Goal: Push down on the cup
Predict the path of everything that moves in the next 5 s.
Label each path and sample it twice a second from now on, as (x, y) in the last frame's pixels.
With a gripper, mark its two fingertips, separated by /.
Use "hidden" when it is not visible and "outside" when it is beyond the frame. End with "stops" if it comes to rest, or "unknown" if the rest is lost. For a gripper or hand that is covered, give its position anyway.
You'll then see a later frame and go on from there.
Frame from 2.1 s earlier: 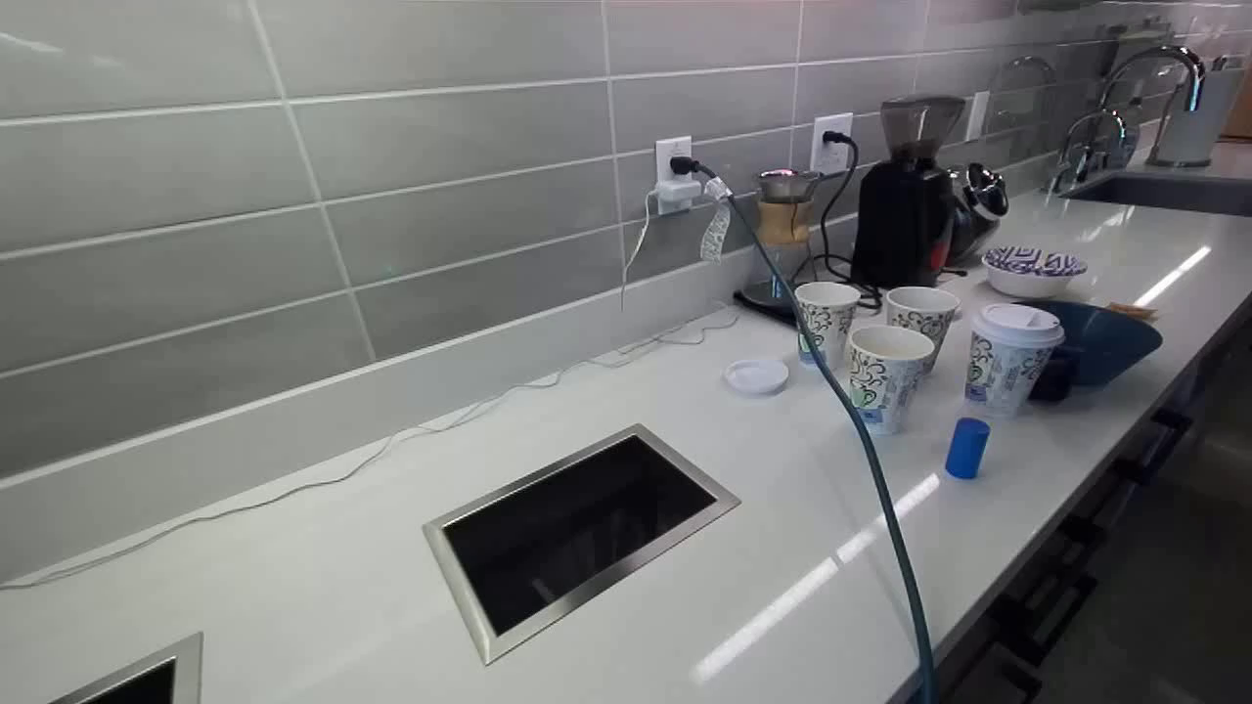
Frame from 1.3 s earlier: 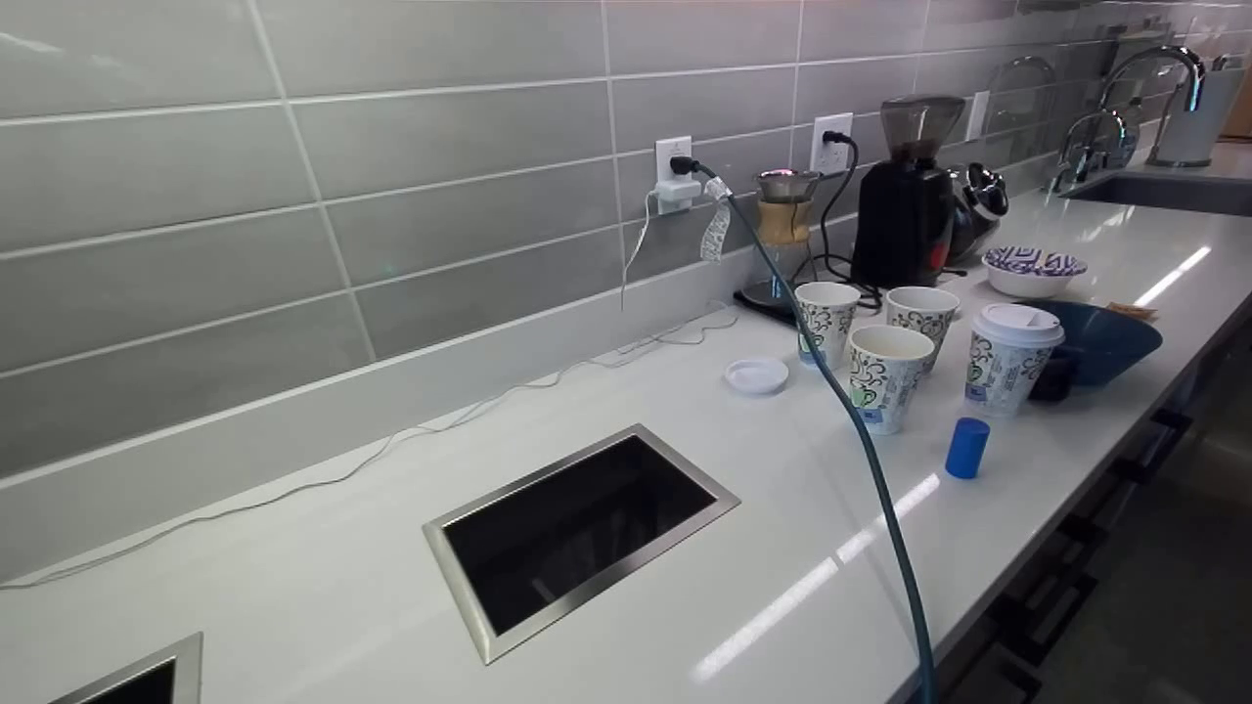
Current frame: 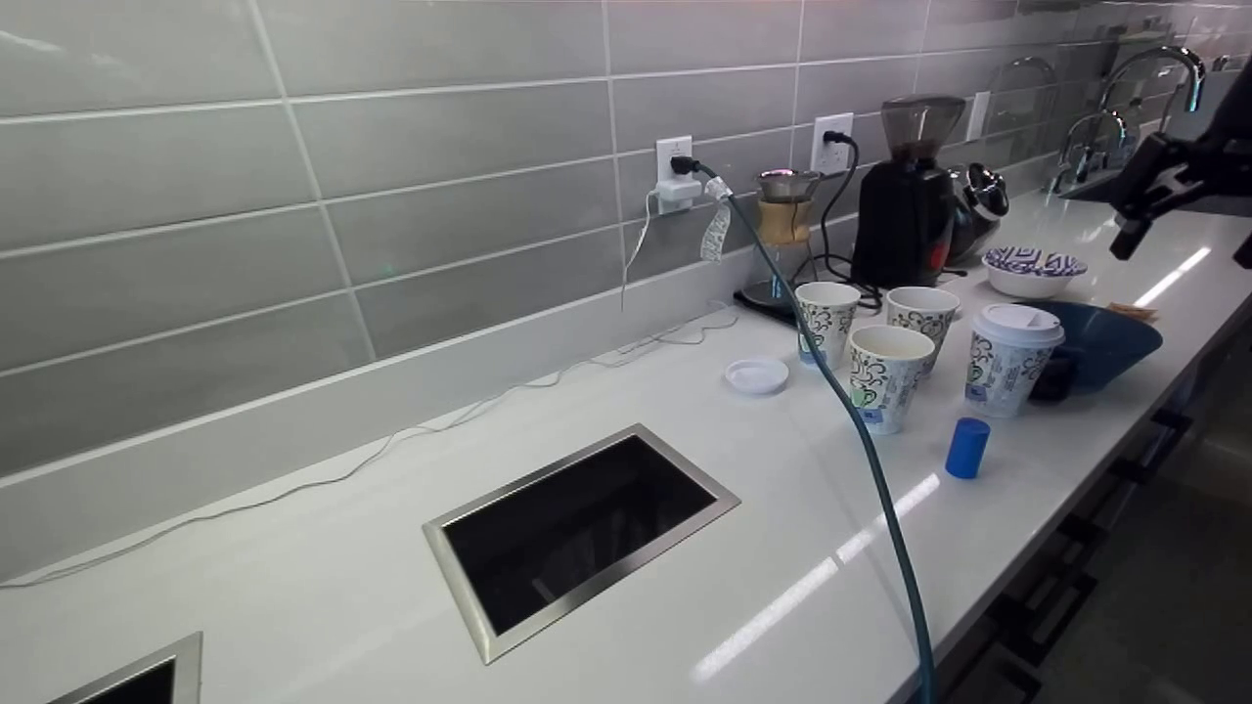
gripper: (1239, 264)/(1124, 257) (1141, 269)/(1044, 264) (1087, 298)/(998, 292) (1085, 298)/(997, 292) (1070, 306)/(985, 301) (1065, 312)/(982, 308) (1058, 324)/(974, 319) stops

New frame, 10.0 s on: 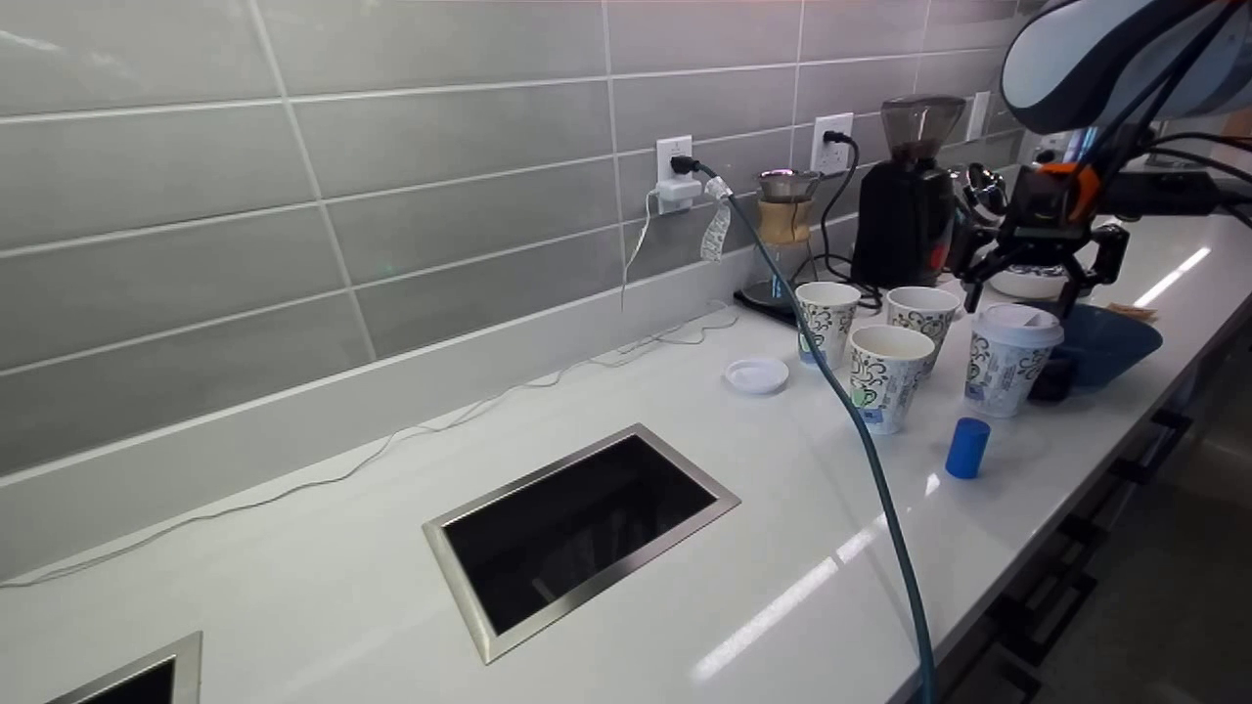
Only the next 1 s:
gripper: (1057, 315)/(973, 311) (1071, 297)/(983, 293) (1097, 263)/(1005, 262)

